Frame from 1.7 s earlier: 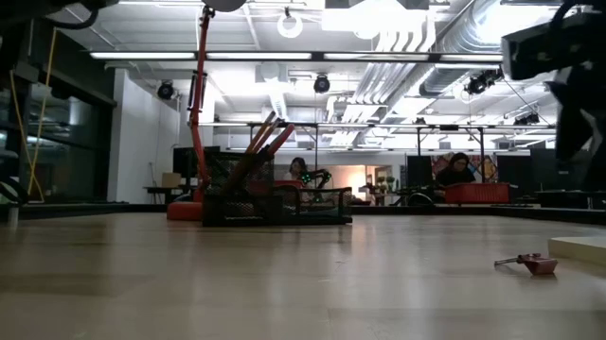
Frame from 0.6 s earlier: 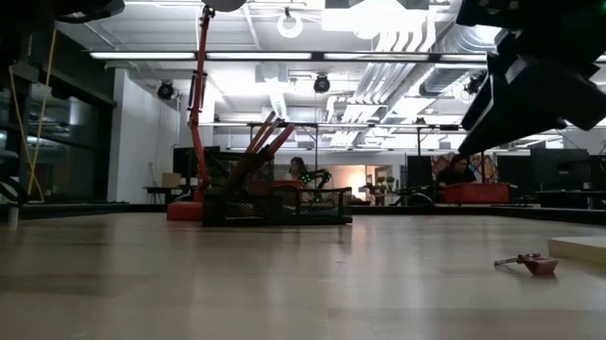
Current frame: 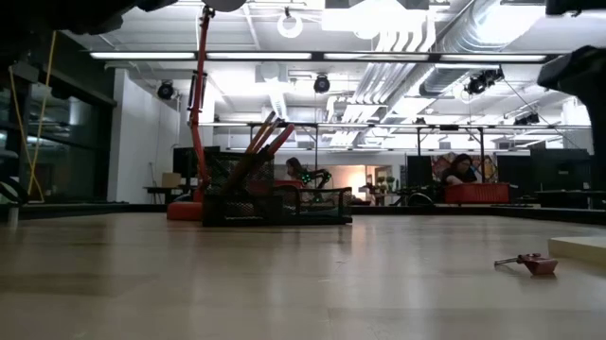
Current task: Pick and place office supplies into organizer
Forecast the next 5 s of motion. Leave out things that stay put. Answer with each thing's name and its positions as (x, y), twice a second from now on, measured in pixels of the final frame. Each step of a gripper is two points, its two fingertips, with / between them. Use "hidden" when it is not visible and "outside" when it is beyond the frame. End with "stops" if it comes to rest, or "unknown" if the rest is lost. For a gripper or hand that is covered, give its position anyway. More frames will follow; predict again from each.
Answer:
yellow sticky note pad: (598, 250) (595, 250) (593, 249) (587, 245) (561, 228) (530, 206) (506, 205) (489, 235) stops
robot's right gripper: outside outside outside outside outside (527, 175)/(526, 175) (456, 130)/(456, 130) (526, 157)/(522, 156) (579, 232)/(523, 200) (553, 264)/(511, 228) (511, 252)/(483, 221)

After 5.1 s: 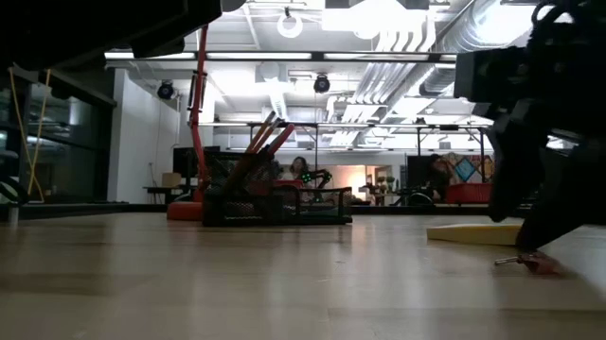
yellow sticky note pad: (489, 235) (478, 230) (458, 211) (416, 181) (358, 170) (319, 166) (313, 167) (312, 161) (315, 173) (322, 198) (323, 210)
robot's right gripper: (518, 262)/(492, 233) (515, 266)/(511, 262) (462, 183)/(462, 183) (420, 154)/(420, 154) (344, 152)/(344, 152) (312, 151)/(312, 151) (303, 154)/(303, 154) (303, 134)/(303, 134) (307, 149)/(307, 149) (307, 183)/(307, 183) (302, 190)/(306, 185)

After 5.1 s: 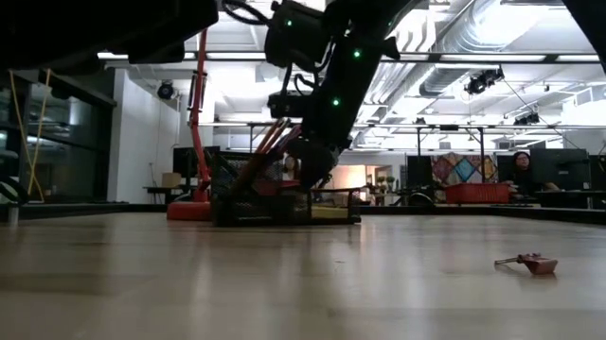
robot's left gripper: outside (212, 2)/outside (210, 4)/outside outside outside outside outside outside outside outside outside
robot's right gripper: (302, 190)/(307, 183) (299, 140)/(304, 130) (380, 86)/(376, 86) (400, 140)/(395, 133) (378, 179)/(373, 172) (359, 219)/(352, 211) (356, 221)/(345, 208) (341, 211)/(329, 193) (342, 226)/(330, 209) (339, 223)/(328, 207) (342, 220)/(342, 220)

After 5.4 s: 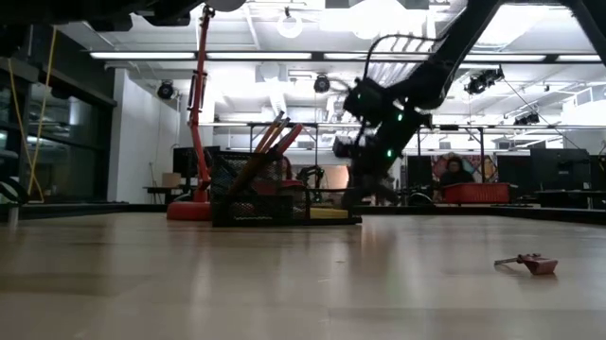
robot's right gripper: (342, 207)/(342, 207) (334, 158)/(334, 158) (361, 175)/(361, 174) (380, 204)/(372, 193) (369, 217)/(362, 204) (369, 228)/(363, 215) (363, 229)/(363, 229) (369, 218)/(369, 218) (358, 182)/(358, 182) (369, 186)/(368, 183) (361, 162)/(364, 168)

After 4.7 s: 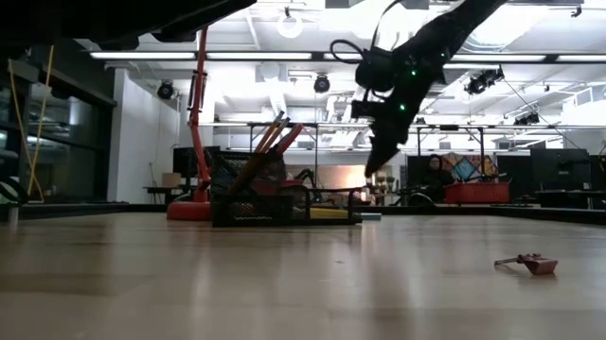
teal sticky note pad: (361, 216) (361, 216) (361, 216) (361, 216) (361, 216) (361, 216) (365, 209) (370, 188) (362, 141) (359, 148) (365, 153)
thin stack of teal sticky notes: (361, 219) (361, 219) (361, 219) (361, 219) (361, 219) (361, 220) (364, 217) (369, 214) (377, 217) stops
robot's right gripper: (366, 178)/(367, 176) (365, 171)/(370, 181) (354, 203)/(360, 208) (359, 218)/(365, 223) (371, 221)/(377, 228) (367, 232)/(369, 233) (381, 222)/(381, 222) (382, 178)/(382, 178) (369, 131)/(369, 131) (372, 141)/(372, 141) (375, 145)/(375, 145)

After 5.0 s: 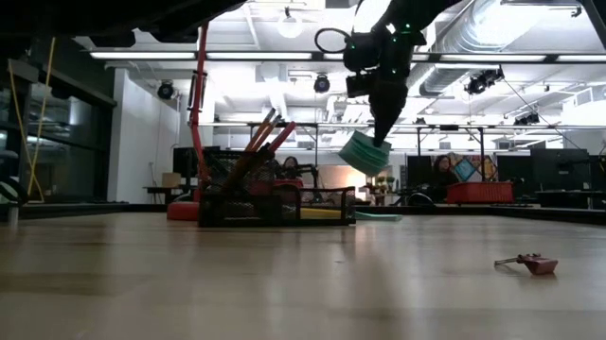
teal sticky note pad: (365, 153) (365, 149) (339, 154) (328, 162) (327, 184) (329, 194) (330, 200) stops
black mesh desk organizer: (276, 192) (276, 192) (276, 192) (276, 192) (286, 192) stops
robot's right gripper: (375, 145)/(375, 145) (375, 140)/(375, 140) (345, 136)/(345, 136) (334, 153)/(334, 153) (332, 173)/(332, 173) (332, 181)/(324, 179) (333, 158)/(324, 160) (365, 142)/(355, 162) (377, 160)/(382, 171) (384, 197)/(391, 197) (387, 217)/(390, 212)

